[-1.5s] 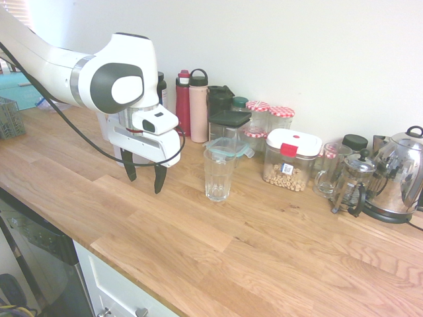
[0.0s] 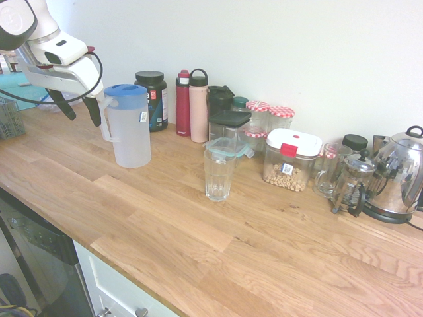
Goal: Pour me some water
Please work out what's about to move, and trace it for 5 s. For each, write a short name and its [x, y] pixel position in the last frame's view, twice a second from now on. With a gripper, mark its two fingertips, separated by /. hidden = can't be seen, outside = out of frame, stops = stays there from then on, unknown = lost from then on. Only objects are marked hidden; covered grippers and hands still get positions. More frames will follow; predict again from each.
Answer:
translucent pitcher with blue lid: [128, 125] [128, 125] [128, 125] [129, 125] [127, 123] [126, 115] [147, 114] [188, 132] [230, 150] [249, 164] [254, 174]
gripper: [98, 122]/[74, 116] [112, 120]/[91, 115] [123, 118]/[105, 114] [117, 118]/[107, 116] [113, 118]/[111, 117] [107, 96]/[104, 95] [142, 91]/[139, 90] [182, 105]/[178, 105] [243, 128]/[240, 128] [268, 144]/[265, 145] [270, 156]/[268, 157]

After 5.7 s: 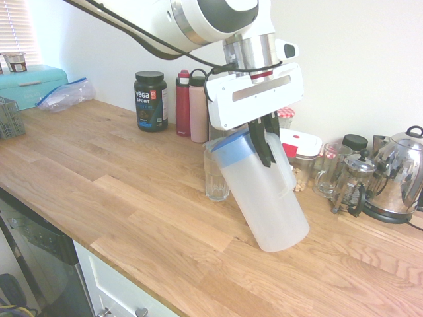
translucent pitcher with blue lid: [260, 189] [266, 181] [269, 174] [262, 158] [239, 122] [202, 116] [165, 110] [139, 109] [133, 117] [127, 126] [129, 127]
gripper: [270, 156]/[268, 158] [270, 144]/[267, 146] [273, 139]/[271, 140] [269, 131]/[267, 132] [227, 72]/[223, 73] [170, 54]/[166, 54] [129, 81]/[126, 80] [113, 103]/[111, 102] [112, 112]/[110, 111] [109, 119]/[107, 119] [110, 119]/[102, 117]

